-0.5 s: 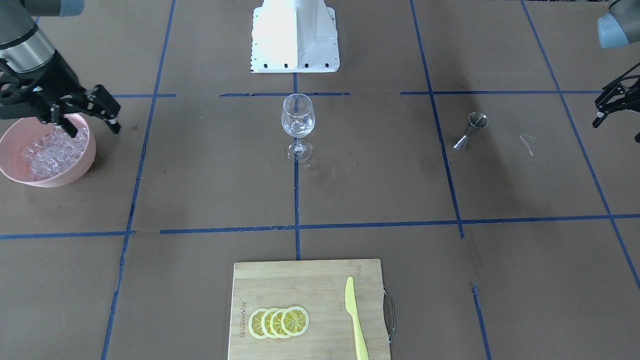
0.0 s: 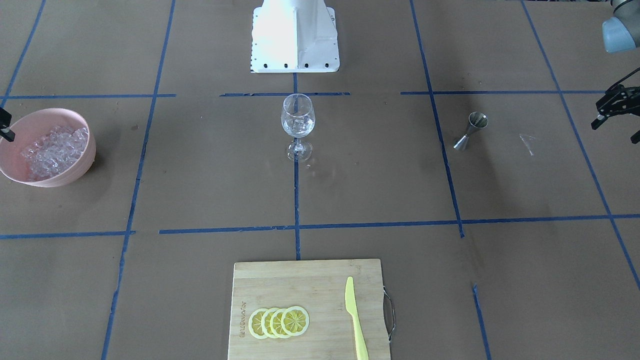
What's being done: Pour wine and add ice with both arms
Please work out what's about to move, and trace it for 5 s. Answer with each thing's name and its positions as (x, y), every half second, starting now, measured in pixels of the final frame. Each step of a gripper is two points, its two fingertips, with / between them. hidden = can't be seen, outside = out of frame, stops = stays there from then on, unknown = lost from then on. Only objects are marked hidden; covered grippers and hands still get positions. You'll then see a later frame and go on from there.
robot's left gripper: (632, 141)/(596, 127) outside/(615, 132) outside outside stops
robot's right gripper: (12, 134)/outside outside outside outside outside outside outside outside outside outside outside

